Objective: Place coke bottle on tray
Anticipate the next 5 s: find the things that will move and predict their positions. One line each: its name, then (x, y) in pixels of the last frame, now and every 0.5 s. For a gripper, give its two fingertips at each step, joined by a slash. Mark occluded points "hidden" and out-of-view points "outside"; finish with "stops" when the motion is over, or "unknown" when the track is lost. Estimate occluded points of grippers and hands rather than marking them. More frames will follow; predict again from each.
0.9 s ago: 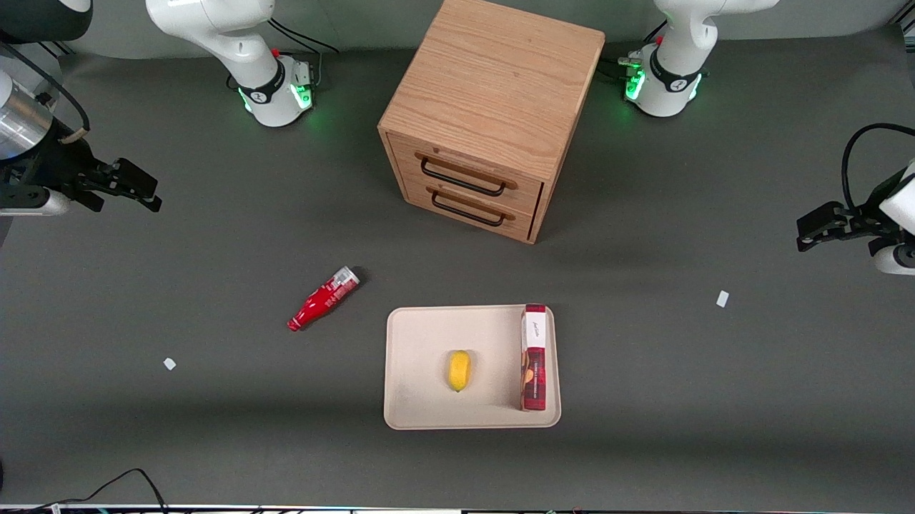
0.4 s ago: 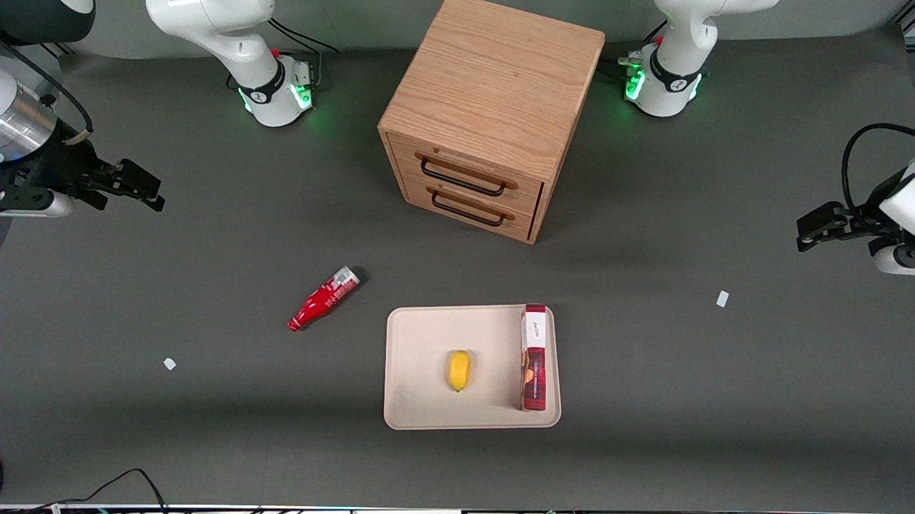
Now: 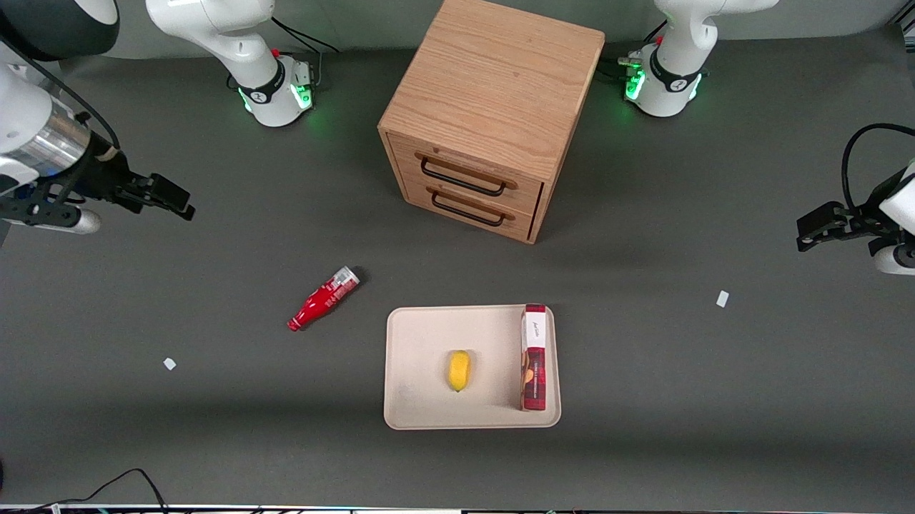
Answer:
red coke bottle: (325, 298) (325, 298) (325, 298) (325, 298) (325, 298) (322, 302) (317, 312) (312, 322) (306, 334) (349, 345) (393, 355)
gripper: (142, 209)/(189, 215) (222, 236)/(258, 260) (283, 267)/(305, 302) (304, 275)/(322, 307) (313, 279)/(331, 307) (324, 286)/(338, 307) (326, 292)/(336, 308) (311, 311)/(328, 325) (299, 322)/(323, 330) (360, 335)/(384, 337) (384, 346)/(406, 346)

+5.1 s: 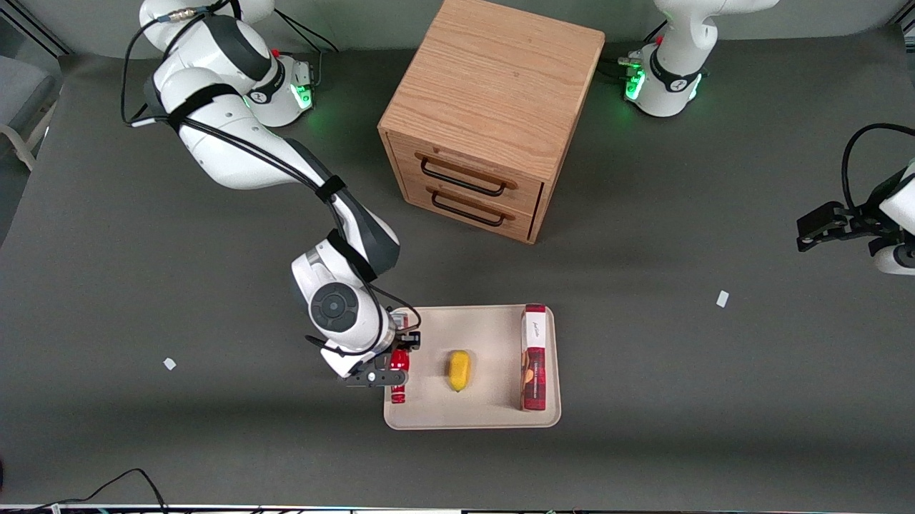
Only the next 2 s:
gripper: (386, 348)/(409, 347) (396, 351)/(419, 350) (385, 355)/(424, 353) (313, 350)/(357, 351) (195, 276)/(241, 278)

